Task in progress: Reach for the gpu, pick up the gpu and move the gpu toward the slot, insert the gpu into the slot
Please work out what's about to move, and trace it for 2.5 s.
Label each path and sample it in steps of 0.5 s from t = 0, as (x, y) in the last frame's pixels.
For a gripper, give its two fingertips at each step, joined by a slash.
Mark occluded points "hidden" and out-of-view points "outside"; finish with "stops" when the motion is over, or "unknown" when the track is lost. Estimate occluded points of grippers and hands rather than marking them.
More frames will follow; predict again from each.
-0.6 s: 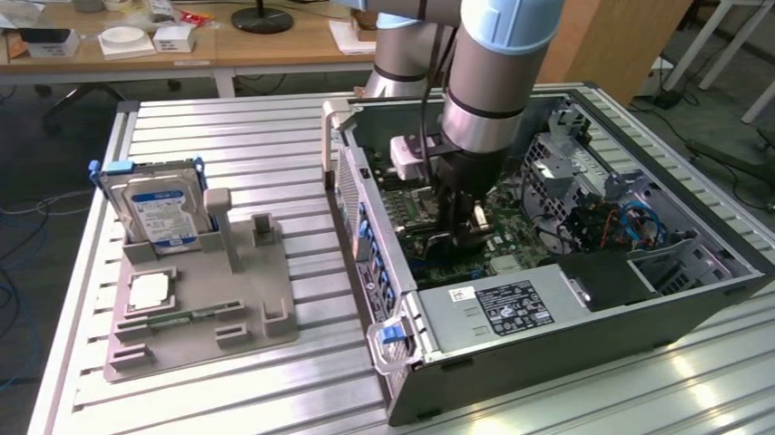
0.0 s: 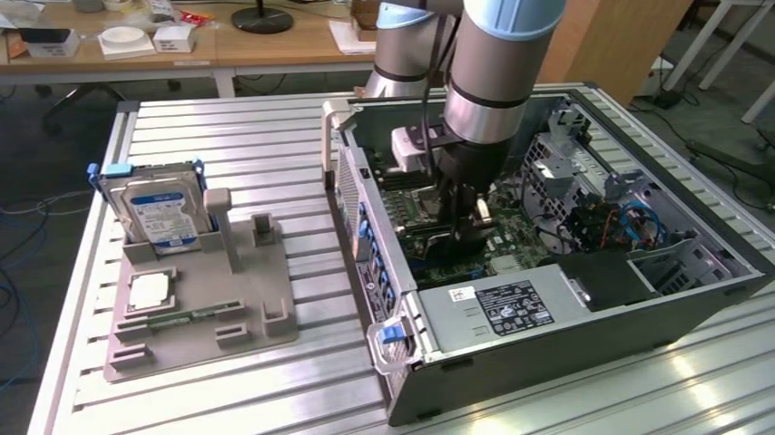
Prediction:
gripper: (445, 224)/(455, 245) (446, 220)/(456, 241) (447, 217)/(457, 239) (450, 224)/(454, 233) stops

